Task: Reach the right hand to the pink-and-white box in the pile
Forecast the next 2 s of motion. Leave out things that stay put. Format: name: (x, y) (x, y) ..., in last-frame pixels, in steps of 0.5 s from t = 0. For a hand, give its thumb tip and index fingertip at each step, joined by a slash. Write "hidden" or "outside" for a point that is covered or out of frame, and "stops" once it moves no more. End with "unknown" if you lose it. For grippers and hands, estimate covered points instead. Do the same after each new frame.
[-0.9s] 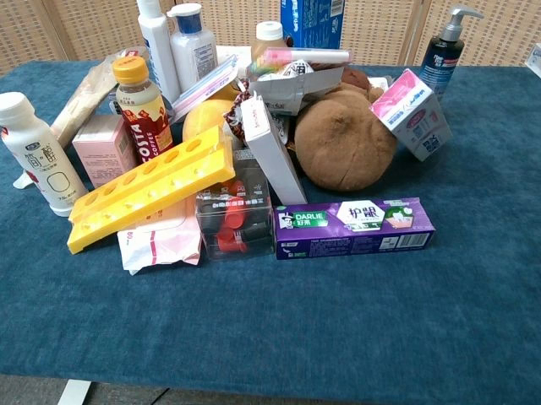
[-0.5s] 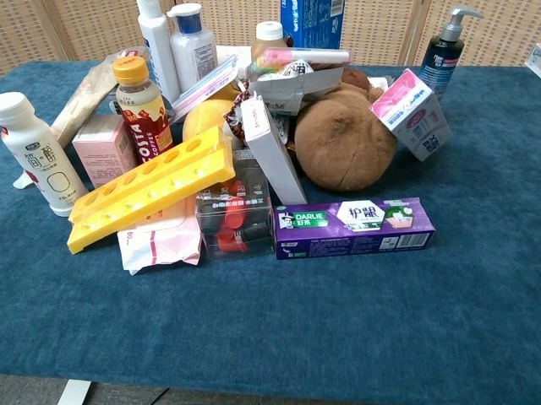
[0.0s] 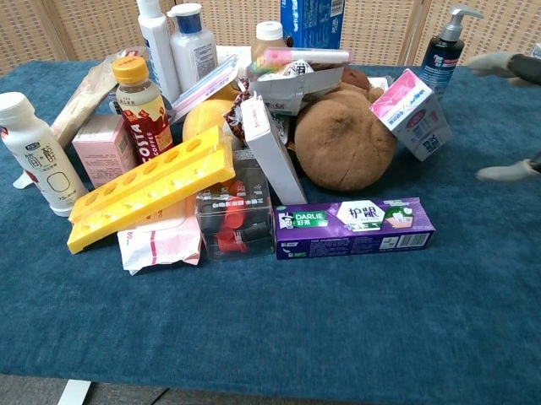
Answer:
pink-and-white box: (411, 115) (411, 115) (412, 119) (421, 118) (434, 112)
right robot hand: (478, 175)/(467, 63) (428, 160)/(419, 59) (407, 155)/(403, 83) (395, 139)/(399, 84) (397, 121)/(408, 65)

